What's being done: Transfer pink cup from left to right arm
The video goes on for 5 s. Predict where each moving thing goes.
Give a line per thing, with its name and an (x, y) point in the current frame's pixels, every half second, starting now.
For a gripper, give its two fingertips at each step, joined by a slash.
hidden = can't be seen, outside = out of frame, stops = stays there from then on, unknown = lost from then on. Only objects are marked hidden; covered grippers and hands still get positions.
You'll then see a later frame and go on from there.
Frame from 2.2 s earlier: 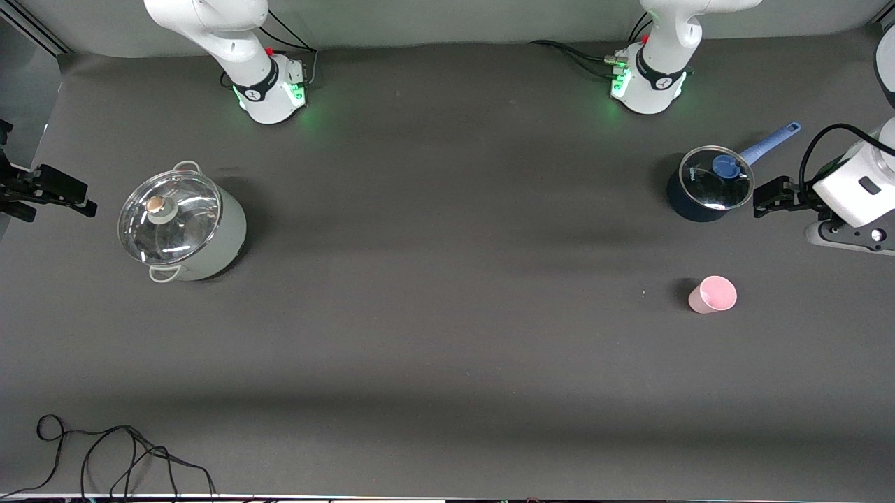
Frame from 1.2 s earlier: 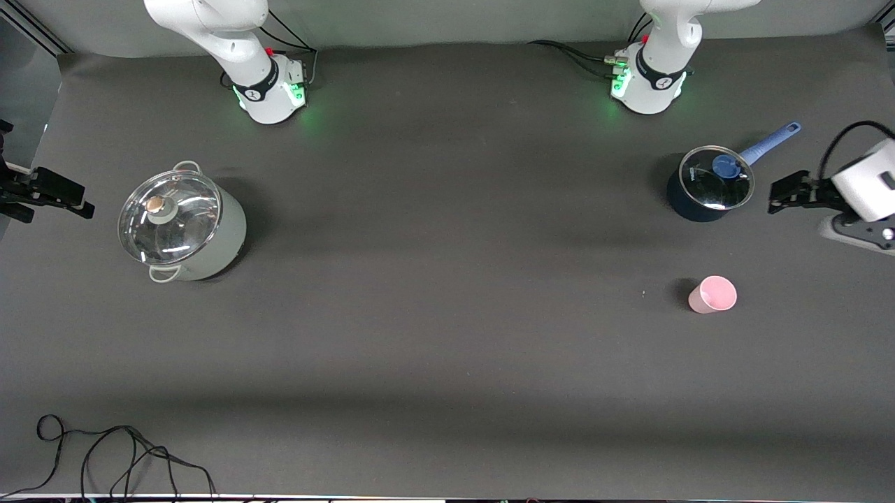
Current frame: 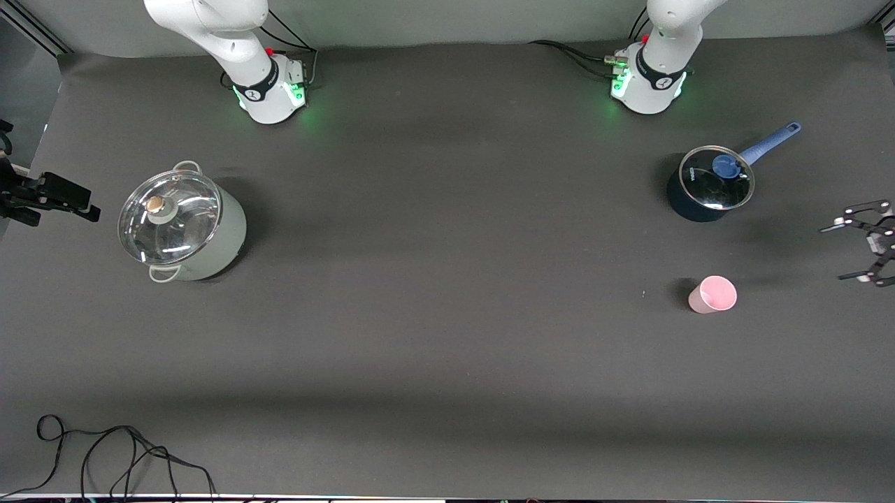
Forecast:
pink cup: (713, 295) (713, 295) (713, 295) (713, 295) (713, 296) (712, 297) (712, 299) (685, 301) (595, 322) (495, 333) (426, 318)
robot's left gripper: (822, 234)/(840, 277) (773, 247)/(782, 285) (748, 253)/(758, 289) (729, 263)/(741, 299) (712, 278)/(725, 314) (698, 284)/(709, 321) (693, 290)/(701, 317) (672, 289)/(678, 315) (577, 311)/(581, 338) (472, 328)/(480, 356) (413, 317)/(424, 345)
robot's right gripper: (41, 221)/(96, 217) (39, 220)/(94, 217) (39, 220)/(93, 217) (30, 218)/(85, 217) (33, 218)/(87, 217) (34, 219)/(89, 217) (36, 220)/(89, 218) (36, 220)/(90, 218) (35, 219)/(88, 219) (30, 198)/(68, 224) (34, 193)/(65, 225)

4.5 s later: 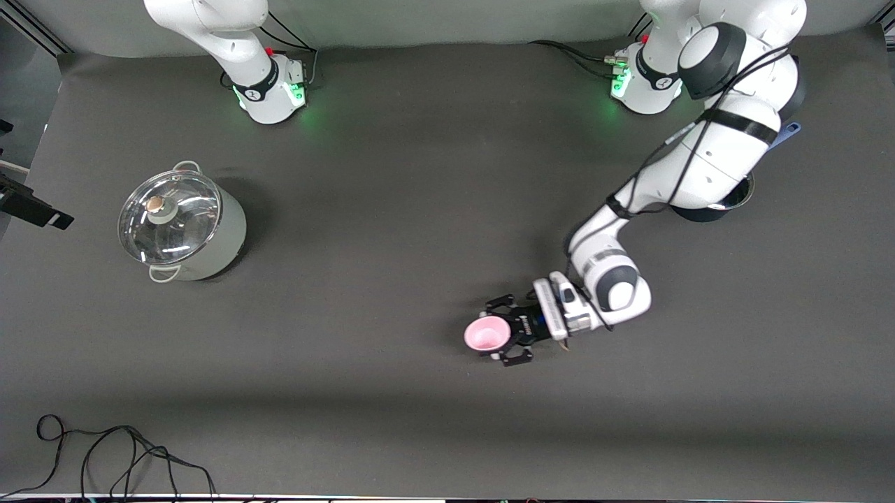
pink cup: (488, 334) (421, 317) (353, 284) (316, 249) (301, 232) (302, 233) (302, 233) (302, 233) (302, 233) (301, 231) (306, 238)
robot's left gripper: (468, 328)/(476, 356) (408, 315)/(419, 344) (331, 279)/(344, 308) (293, 244)/(306, 273) (286, 233)/(298, 262) (286, 234)/(298, 263) (286, 234)/(298, 263) (286, 234)/(298, 263) (286, 234)/(299, 263) (284, 231)/(296, 260) (293, 237)/(310, 275)
robot's right gripper: (31, 197)/(67, 223) (34, 193)/(65, 225) (38, 194)/(70, 226) (86, 199)/(119, 227) (169, 184)/(201, 213) (225, 170)/(256, 201) (260, 200)/(288, 230) (275, 197)/(304, 227) (287, 209)/(300, 223) (295, 217)/(296, 218) (294, 224)/(295, 226)

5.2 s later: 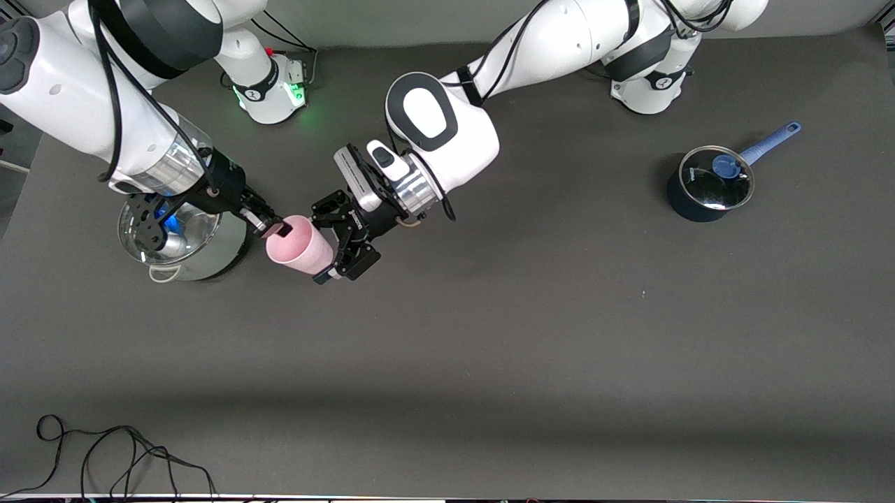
pink cup: (301, 246) (253, 291) (163, 320) (91, 307) (100, 302) (143, 334) (165, 348) (178, 355) stops
robot's left gripper: (297, 242)/(314, 282) (348, 282)/(364, 322) (414, 285)/(418, 325) (542, 265)/(533, 302) (666, 225)/(646, 262) (757, 167)/(744, 217) (748, 150)/(783, 192) (711, 178)/(762, 194) (740, 193)/(797, 205) (818, 182)/(887, 187) (803, 189)/(867, 205)
robot's right gripper: (286, 231)/(287, 232) (244, 278)/(245, 279) (154, 316)/(155, 318) (60, 303)/(62, 304) (71, 294)/(73, 294) (124, 337)/(126, 337) (147, 352)/(149, 352) (160, 356)/(161, 356) (150, 357)/(171, 355) (132, 362)/(170, 359) (79, 317)/(122, 313)

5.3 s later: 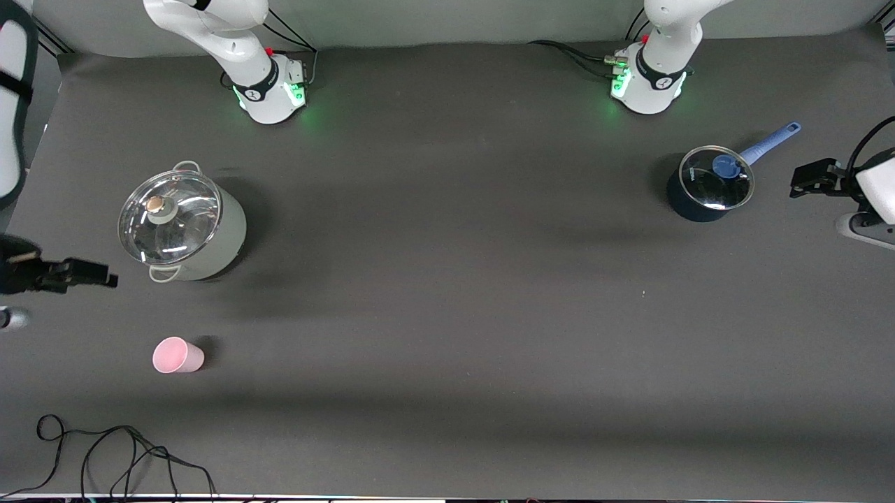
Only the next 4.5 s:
robot's left gripper: (796, 192)/(858, 209) (785, 190)/(847, 209) (789, 188)/(850, 206) (779, 193)/(838, 204) (738, 199)/(798, 203) (728, 205)/(787, 207) (728, 212)/(786, 214) stops
robot's right gripper: (68, 288)/(114, 283) (76, 247)/(124, 240) (68, 231)/(116, 224) (66, 232)/(115, 228) (69, 231)/(118, 229) (55, 223)/(108, 220) (67, 221)/(119, 218) stops

